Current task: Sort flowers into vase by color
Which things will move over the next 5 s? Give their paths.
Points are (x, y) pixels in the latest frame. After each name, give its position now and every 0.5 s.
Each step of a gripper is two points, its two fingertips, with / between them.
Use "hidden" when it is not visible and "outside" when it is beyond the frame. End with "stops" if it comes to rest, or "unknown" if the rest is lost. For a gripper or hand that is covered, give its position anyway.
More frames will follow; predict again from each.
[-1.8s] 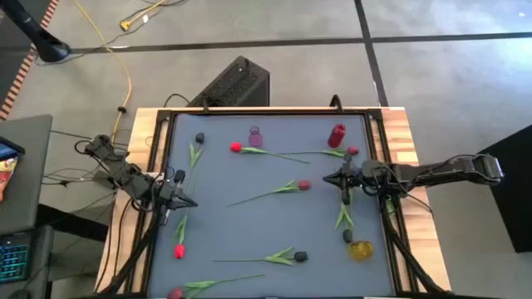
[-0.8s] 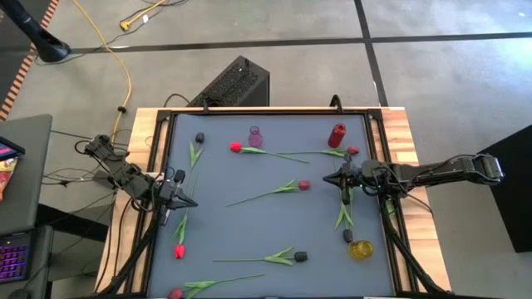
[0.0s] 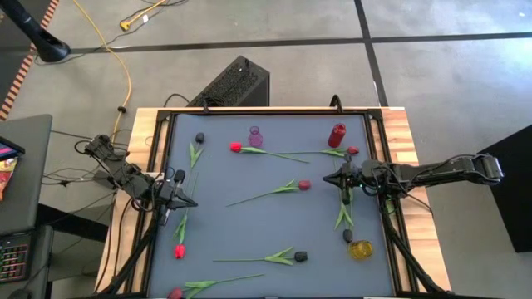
bright red tulip: (258, 152) (258, 152) (258, 152) (258, 152) (258, 152) (258, 152) (258, 152) (258, 152) (258, 152) (243, 147) (243, 106)
robot's left gripper: (197, 206)/(197, 206) (197, 206)/(197, 206) (198, 190)/(198, 190) (191, 159)/(191, 159) (195, 155)/(196, 158) (202, 154)/(207, 164) (214, 155)/(218, 164) (218, 156)/(222, 166) stops
robot's right gripper: (323, 179)/(323, 178) (323, 179)/(323, 178) (323, 179)/(323, 177) (319, 168)/(319, 167) (301, 159)/(302, 154) (274, 162)/(277, 152) (273, 158)/(276, 149) (275, 159)/(277, 153) (275, 158)/(275, 157) (262, 154)/(262, 154) (249, 121)/(249, 121)

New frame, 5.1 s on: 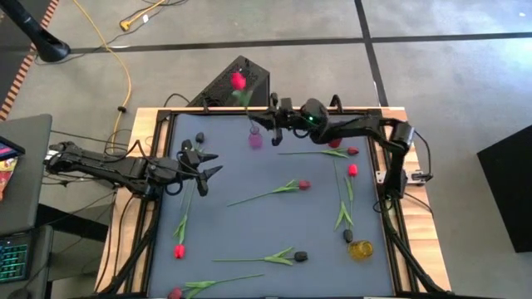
bright red tulip: (244, 96) (246, 88) (242, 92) (238, 94) (242, 108) (246, 112) (243, 115) (240, 118) stops
robot's left gripper: (218, 157)/(222, 166) (218, 157)/(222, 166) (218, 156)/(222, 166) (218, 157)/(222, 166) (218, 157)/(222, 166) (220, 161)/(223, 171) (221, 166)/(224, 176) (205, 194)/(210, 199) (195, 206)/(201, 210) (185, 204)/(191, 207) (184, 207)/(190, 210)
robot's right gripper: (249, 115)/(249, 115) (246, 105)/(246, 105) (244, 106)/(244, 106) (243, 109)/(244, 106) (242, 111)/(243, 106) (252, 123)/(253, 117) (296, 153)/(296, 147) (299, 188)/(298, 181) (294, 199)/(292, 192) stops

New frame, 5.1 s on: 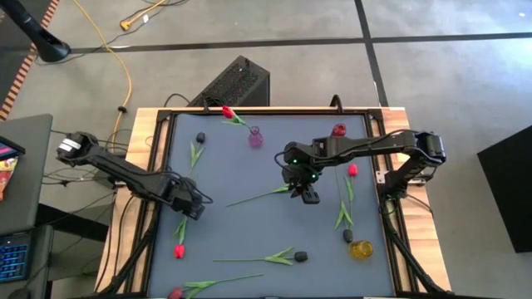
bright red tulip: (185, 226) (192, 228) (194, 228) (194, 228) (196, 225) (207, 217) (223, 212) (229, 213) (230, 213) (230, 213) (232, 227)
robot's left gripper: (184, 208)/(190, 212) (195, 209)/(196, 209) (206, 210)/(207, 212) (199, 213)/(204, 220) (202, 217)/(203, 217) (222, 206)/(222, 206) (241, 204)/(241, 204) (244, 202)/(244, 202) (244, 199)/(244, 199) (244, 200)/(244, 200) (245, 195)/(246, 197)
robot's right gripper: (291, 198)/(289, 191) (291, 198)/(289, 191) (292, 201)/(290, 194) (291, 203)/(289, 196) (290, 203)/(288, 196) (285, 201)/(281, 193) (263, 198)/(259, 193) (257, 189)/(253, 184) (256, 184)/(254, 181) (256, 183)/(255, 181) (258, 193)/(257, 193)

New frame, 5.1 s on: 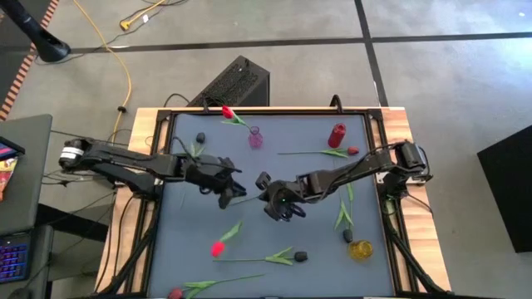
bright red tulip: (233, 230) (259, 189) (261, 154) (256, 120) (252, 87) (250, 86) (250, 87) (249, 86) (255, 99) (260, 112) (264, 123)
robot's left gripper: (245, 190)/(246, 193) (222, 156)/(224, 162) (226, 162)/(228, 168) (226, 164)/(228, 171) stops
robot's right gripper: (260, 197)/(259, 196) (266, 183)/(266, 183) (258, 117)/(259, 116) (254, 112)/(254, 112) (253, 114)/(253, 113) (252, 115)/(252, 114) (252, 115)/(252, 115) (252, 116)/(252, 115) (252, 116)/(253, 113) (249, 120)/(251, 117) (249, 120)/(251, 117)

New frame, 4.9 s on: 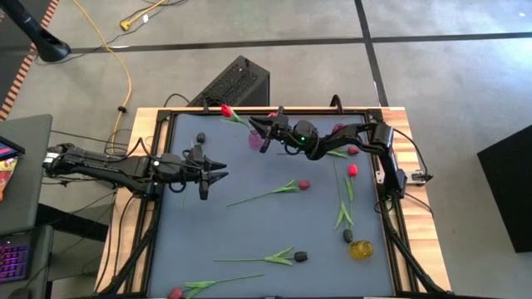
bright red tulip: (264, 123) (264, 123) (264, 123) (264, 123) (264, 123) (264, 123) (264, 123) (267, 124) (280, 130) (292, 139) (299, 132)
robot's left gripper: (227, 167)/(228, 173) (226, 169)/(227, 175) (223, 158)/(226, 164) (222, 140)/(225, 144) (232, 142)/(236, 152) (234, 133)/(240, 144) (236, 135)/(240, 143) (238, 138)/(238, 138) (242, 138)/(242, 138) (244, 146)/(244, 146) (234, 141)/(234, 141)
robot's right gripper: (249, 120)/(251, 117) (255, 122)/(257, 120) (269, 128)/(271, 125) (268, 132)/(270, 129) (268, 132)/(269, 130) (268, 132)/(270, 130) (268, 132)/(270, 130) (268, 138)/(269, 135) (276, 159)/(276, 156) (283, 189)/(282, 185) (276, 198)/(275, 194)

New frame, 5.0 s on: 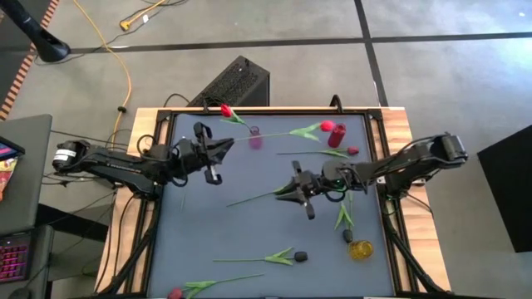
bright red tulip: (299, 132) (307, 145) (303, 159) (304, 169) (305, 178) (305, 188) (306, 184) (306, 181) (307, 177) (309, 129) (296, 88)
robot's left gripper: (234, 141)/(234, 141) (228, 147)/(228, 147) (217, 154)/(217, 154) (212, 164)/(212, 164) (214, 173)/(214, 173) (229, 164)/(229, 164) (231, 160)/(231, 160) (232, 158)/(232, 158) (232, 154)/(232, 156) (233, 148)/(234, 159) (242, 166)/(243, 175)
robot's right gripper: (276, 198)/(275, 194) (263, 189)/(262, 185) (256, 189)/(255, 184) (253, 182)/(253, 176) (254, 180)/(254, 160) (256, 185)/(257, 163) (255, 179)/(257, 157) (255, 171)/(256, 161) (255, 166)/(255, 165) (272, 120)/(272, 119) (265, 110)/(265, 110)

